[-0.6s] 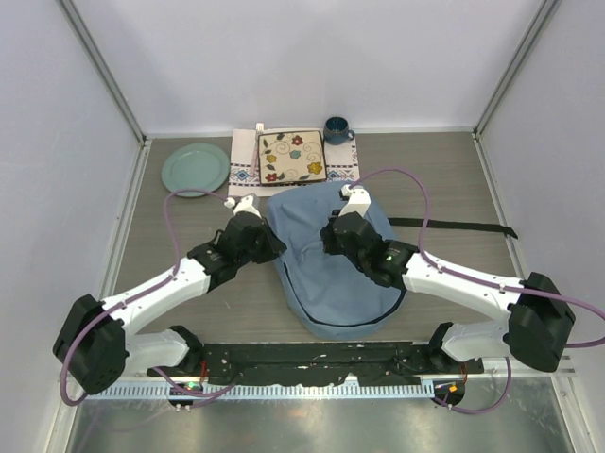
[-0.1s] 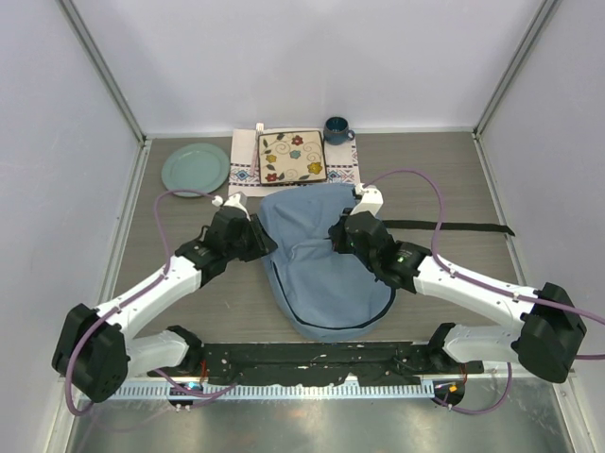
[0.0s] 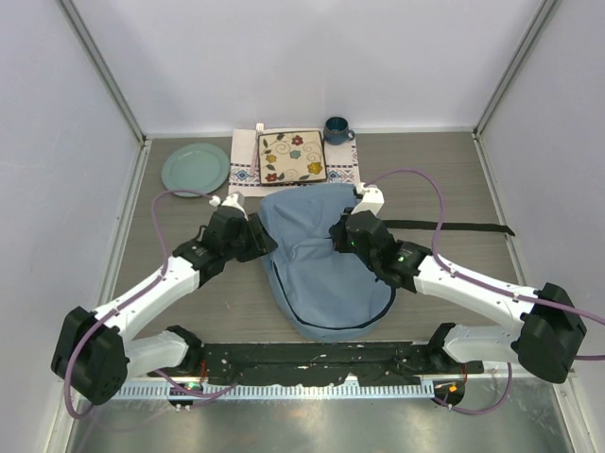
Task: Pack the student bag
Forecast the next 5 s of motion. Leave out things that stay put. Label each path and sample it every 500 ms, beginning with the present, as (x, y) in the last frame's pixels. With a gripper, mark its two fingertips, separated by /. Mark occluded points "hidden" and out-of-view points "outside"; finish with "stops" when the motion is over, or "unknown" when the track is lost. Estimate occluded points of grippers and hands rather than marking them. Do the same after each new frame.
robot's left gripper: (262, 249)/(276, 244) (268, 225)/(292, 222) (284, 247)/(308, 253) (293, 253)/(293, 253) (278, 257)/(279, 257) (281, 250)/(281, 250) (230, 247)/(264, 243) (236, 280)/(267, 272) (260, 285)/(286, 278) (229, 272)/(260, 265) (208, 250)/(243, 241)
robot's right gripper: (333, 229)/(334, 229) (332, 230)/(332, 230) (332, 230)/(332, 230) (330, 231)/(331, 231) (362, 224)/(363, 224) (369, 231)/(370, 231) (389, 214)/(417, 225) (372, 266)/(394, 280) (362, 253)/(387, 264) (391, 220)/(422, 233) (407, 222)/(439, 236)

